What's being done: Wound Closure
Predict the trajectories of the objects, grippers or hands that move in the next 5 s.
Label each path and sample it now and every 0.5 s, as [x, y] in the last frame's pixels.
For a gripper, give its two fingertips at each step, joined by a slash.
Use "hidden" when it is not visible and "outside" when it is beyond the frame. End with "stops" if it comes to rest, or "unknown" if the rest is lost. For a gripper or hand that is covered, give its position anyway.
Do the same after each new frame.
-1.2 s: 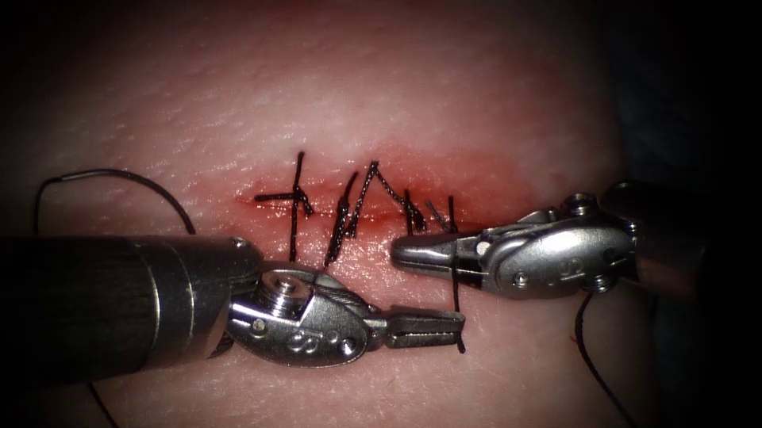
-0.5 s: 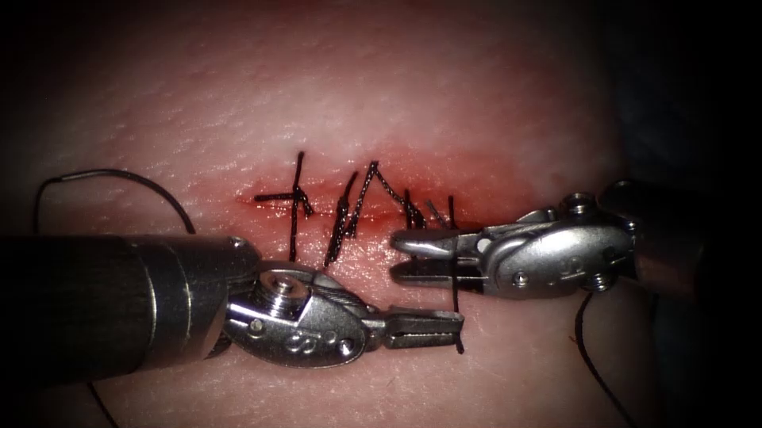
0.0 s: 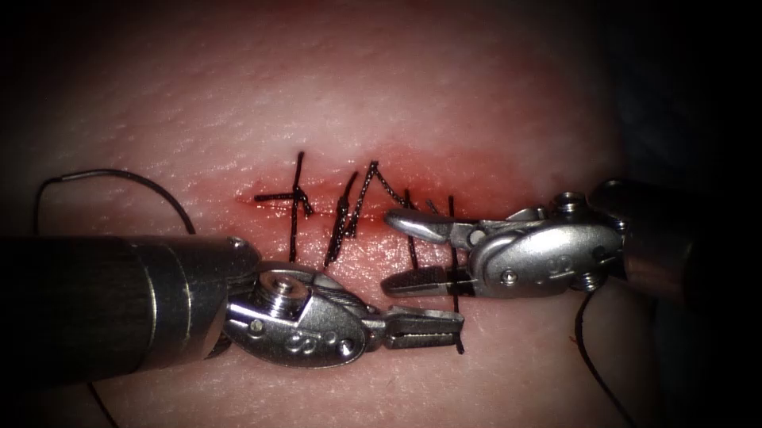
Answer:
short black suture tail: [457, 309] [459, 309] [460, 311] [461, 313] [463, 316] [464, 318] [465, 321] [467, 323] [488, 352] [509, 381] [522, 405]
left gripper: [462, 320]/[460, 338] [466, 318]/[463, 337] [469, 319]/[466, 338] [472, 321]/[468, 340] [475, 325]/[471, 344] [475, 328]/[472, 347] [476, 330]/[472, 349] [476, 332]/[473, 351] [498, 366]/[494, 378] [519, 400]/[515, 406] [531, 426]/[528, 426]
right gripper: [386, 218]/[382, 287] [377, 216]/[373, 285] [368, 215]/[363, 284] [364, 215]/[357, 284] [356, 239]/[353, 268] [358, 250]/[357, 260] [371, 229]/[366, 267] [385, 203]/[375, 275] [428, 186]/[415, 258] [472, 169]/[456, 241] [507, 156]/[488, 227]

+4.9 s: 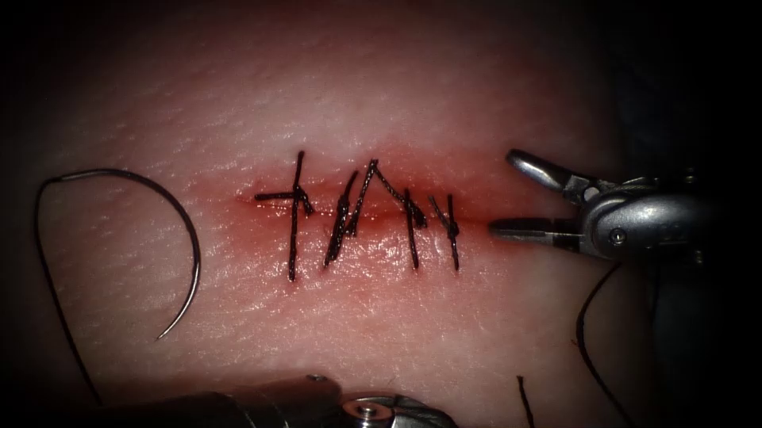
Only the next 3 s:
short black suture tail: [526, 404] [507, 407] [527, 409] stops
left gripper: [536, 426]/[532, 426] [514, 426]/[512, 426] [458, 382]/[462, 426] [376, 322]/[371, 411] [331, 258]/[325, 364] [285, 194]/[279, 316] [239, 130]/[232, 269]
right gripper: [507, 156]/[488, 227] [506, 157]/[487, 228] [505, 158]/[486, 231] [501, 158]/[482, 231] [521, 164]/[502, 243] [540, 171]/[523, 254] [560, 177]/[543, 266]

